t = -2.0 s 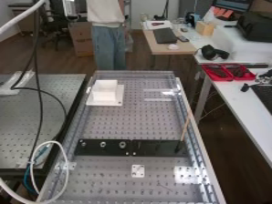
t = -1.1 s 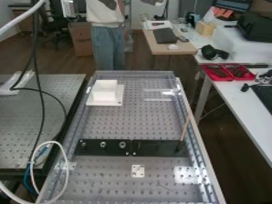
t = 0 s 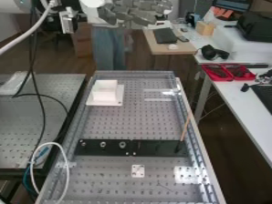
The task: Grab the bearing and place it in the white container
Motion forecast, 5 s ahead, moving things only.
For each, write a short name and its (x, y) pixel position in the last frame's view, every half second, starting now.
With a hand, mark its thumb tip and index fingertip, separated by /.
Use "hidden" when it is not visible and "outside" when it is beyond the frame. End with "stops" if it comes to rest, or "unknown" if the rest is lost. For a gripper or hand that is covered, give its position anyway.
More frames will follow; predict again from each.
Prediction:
five-fingered robot hand: (128, 30)/(171, 6) (127, 59)/(162, 47) (117, 98)/(150, 95) (108, 126)/(132, 128) (107, 139)/(123, 140) (111, 143)/(124, 146) (114, 143)/(126, 146) (116, 144)/(128, 145) stops
human hand, black glove on the left: outside outside (111, 6)/(117, 5) (111, 16)/(117, 16) (111, 21)/(117, 22) (112, 22)/(118, 23) (113, 23)/(120, 25) (114, 24)/(120, 25) stops

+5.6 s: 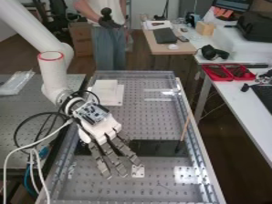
five-fingered robot hand: (118, 145)/(127, 145) (118, 145)/(127, 145) (119, 145)/(127, 145) (119, 144)/(128, 144) (118, 143)/(129, 142) (118, 143)/(129, 143) (118, 144)/(128, 144) (118, 145)/(127, 145) (118, 145)/(127, 145) (119, 144)/(127, 144) (119, 129)/(127, 128)
human hand, black glove on the left: (116, 25)/(121, 26) (116, 26)/(121, 27) (116, 25)/(121, 26) (115, 25)/(121, 26) (115, 24)/(120, 25) (115, 25)/(120, 26) (114, 26)/(120, 27) (114, 26)/(120, 28) (115, 27)/(120, 28) (115, 26)/(121, 27) (114, 21)/(119, 21)

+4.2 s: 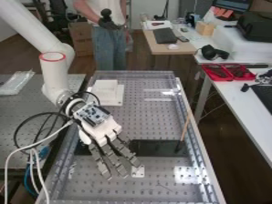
five-fingered robot hand: (119, 145)/(127, 145) (119, 143)/(127, 143) (119, 122)/(127, 121) (118, 100)/(126, 98) (114, 85)/(122, 83) (109, 85)/(117, 83) (104, 84)/(111, 83) (104, 81)/(114, 76) (110, 66)/(135, 59) (120, 42)/(160, 27) (131, 49)/(175, 28)
human hand, black glove on the left: (115, 27)/(120, 28) (116, 25)/(121, 26) (113, 18)/(118, 18) (109, 11)/(115, 10) (105, 9)/(110, 8) (103, 11)/(108, 10) (101, 14)/(106, 13) (102, 7)/(108, 5) outside outside outside
human hand, bare on the right: (127, 38)/(127, 43) (127, 38)/(127, 43) (125, 38)/(126, 42) (123, 38)/(125, 42) (118, 38)/(120, 41) (114, 37)/(116, 41) (111, 36)/(113, 40) (130, 33)/(133, 37) (153, 33)/(162, 34) outside outside

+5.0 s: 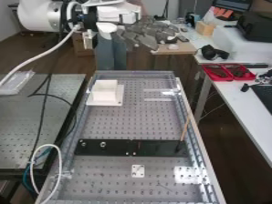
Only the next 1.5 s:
robot's hand: (141, 59) (140, 65) (138, 66) (136, 66)

